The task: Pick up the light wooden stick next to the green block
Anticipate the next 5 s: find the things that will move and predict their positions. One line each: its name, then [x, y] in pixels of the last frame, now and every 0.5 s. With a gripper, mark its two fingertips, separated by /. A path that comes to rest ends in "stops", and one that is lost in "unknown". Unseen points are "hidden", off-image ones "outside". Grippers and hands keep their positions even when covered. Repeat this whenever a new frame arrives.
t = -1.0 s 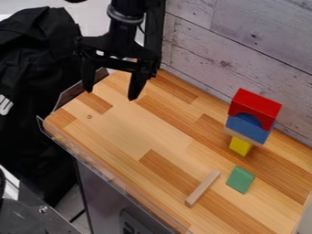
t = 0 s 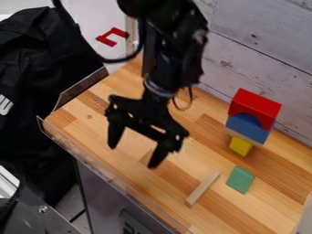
light wooden stick: [203, 188] [203, 188] [203, 188] [203, 188] [203, 188] [203, 188] [203, 188] [202, 187] [201, 185] [197, 160] [183, 109]
black robot gripper: [112, 148]/[152, 168] [132, 159]/[171, 181] [164, 170]/[203, 194] [174, 177]/[212, 203] [180, 180]/[217, 205] [176, 178]/[210, 202] [175, 178]/[209, 203] [174, 187]/[201, 207] [178, 192]/[194, 205] [182, 173]/[194, 180] [172, 126]/[187, 128]

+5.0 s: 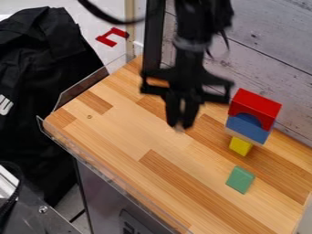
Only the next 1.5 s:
light wooden stick: [183, 109] [159, 76] [137, 88] [127, 104]
black robot gripper: [172, 126]/[187, 128] [151, 93]/[165, 93] [139, 101]/[150, 98] [134, 113]/[142, 108]

